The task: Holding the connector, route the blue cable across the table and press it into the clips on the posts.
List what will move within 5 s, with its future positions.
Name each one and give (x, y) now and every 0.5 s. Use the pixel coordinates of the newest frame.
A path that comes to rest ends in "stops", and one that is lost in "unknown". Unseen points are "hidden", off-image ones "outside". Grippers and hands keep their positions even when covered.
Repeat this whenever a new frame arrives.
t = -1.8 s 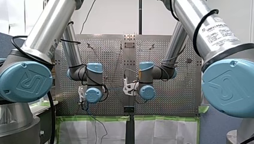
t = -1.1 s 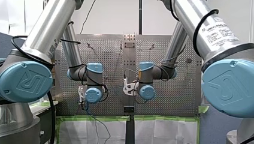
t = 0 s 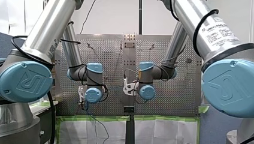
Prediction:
thin blue cable: (92, 109) (92, 109) (92, 109) (92, 109) (92, 109) (92, 109) (91, 110) (90, 110) (90, 112) (90, 109) (89, 103)
robot's left gripper: (103, 87) (103, 87) (103, 87) (103, 87) (103, 87) (104, 87) (104, 87) (99, 88) (98, 89) (100, 84) (95, 75)
robot's right gripper: (136, 86) (136, 86) (136, 86) (136, 86) (136, 86) (136, 86) (136, 86) (135, 89) (137, 103) (129, 95) (122, 76)

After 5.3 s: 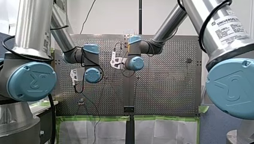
thin blue cable: (88, 99) (88, 92) (89, 86) (89, 83) (90, 82) (90, 82) (88, 83) (87, 83) stops
robot's left gripper: (93, 70) (88, 62) (83, 50) (86, 47) (88, 47) (84, 43) (79, 41) (80, 43) (80, 45) (81, 44) (82, 47)
robot's right gripper: (119, 65) (115, 46) (114, 40) (115, 35) (115, 34) (114, 39) (112, 40) (112, 41) (111, 42) (111, 40) (115, 38)

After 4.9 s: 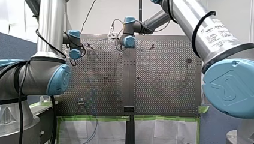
robot's left gripper: (82, 46) (78, 49) (75, 51) (75, 52) (76, 50) (79, 49) (83, 45) (89, 45) (91, 43) (94, 43) (95, 45)
robot's right gripper: (115, 39) (114, 42) (110, 47) (110, 49) (110, 50) (110, 52) (110, 52) (111, 52) stops

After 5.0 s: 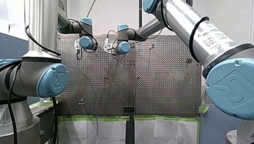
thin blue cable: (92, 86) (92, 86) (92, 87) (97, 91) (94, 95) (94, 101) (93, 103) (92, 101) (92, 99) (91, 97) (91, 95)
robot's left gripper: (95, 45) (95, 46) (94, 47) (93, 54) (92, 60) (94, 74) (97, 78) (97, 76) (97, 80) stops
robot's right gripper: (113, 52) (113, 52) (113, 53) (113, 58) (116, 67) (116, 75) (118, 76) (118, 77) (120, 77) (122, 76) (124, 76)

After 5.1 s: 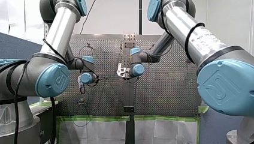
robot's left gripper: (98, 78) (97, 75) (96, 78) (97, 79) (101, 79) (104, 76) (111, 73) (114, 76) (115, 76) (116, 80) (116, 81)

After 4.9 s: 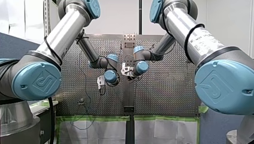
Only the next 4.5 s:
thin blue cable: (91, 93) (91, 93) (91, 90) (92, 88) (93, 85) (93, 82) (94, 79) (95, 77) (95, 75) (96, 74)
robot's left gripper: (116, 81) (116, 80) (114, 73) (114, 64) (113, 55) (114, 54) (113, 46) (113, 45) (112, 48) (112, 48)
robot's right gripper: (129, 78) (129, 77) (129, 70) (129, 64) (130, 58) (130, 51) (130, 48) (130, 47) (133, 45) (136, 45)

